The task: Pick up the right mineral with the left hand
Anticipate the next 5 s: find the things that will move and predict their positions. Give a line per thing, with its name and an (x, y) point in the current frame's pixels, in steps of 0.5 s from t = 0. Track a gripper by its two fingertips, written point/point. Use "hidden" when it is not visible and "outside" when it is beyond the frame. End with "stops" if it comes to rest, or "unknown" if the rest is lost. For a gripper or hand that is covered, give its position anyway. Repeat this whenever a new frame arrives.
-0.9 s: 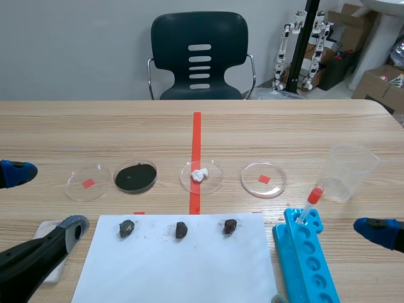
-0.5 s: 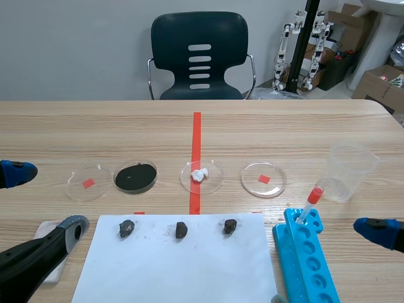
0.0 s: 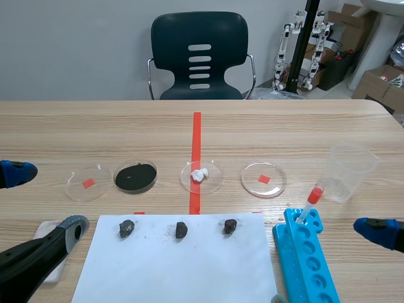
robot's left gripper: (29, 173)/(75, 215) (74, 224)/(116, 259) (150, 195)/(204, 216) (196, 178)/(252, 194) (202, 191)/(254, 203) (199, 199)/(248, 213) (204, 205)/(253, 220) (195, 215)/(242, 231) (209, 220)/(228, 226) (217, 223)/(223, 225) (222, 221)/(228, 223)

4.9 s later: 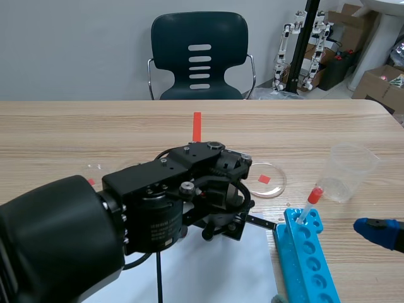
dark brown mineral: hidden hidden hidden (109, 170) (77, 210) (77, 235) stops
robot's left gripper: (219, 222)/(226, 223) (217, 209)/(224, 210) (180, 165)/(187, 167) (100, 168)/(107, 171) (64, 211)/(70, 216) (71, 233)/(77, 240) stops

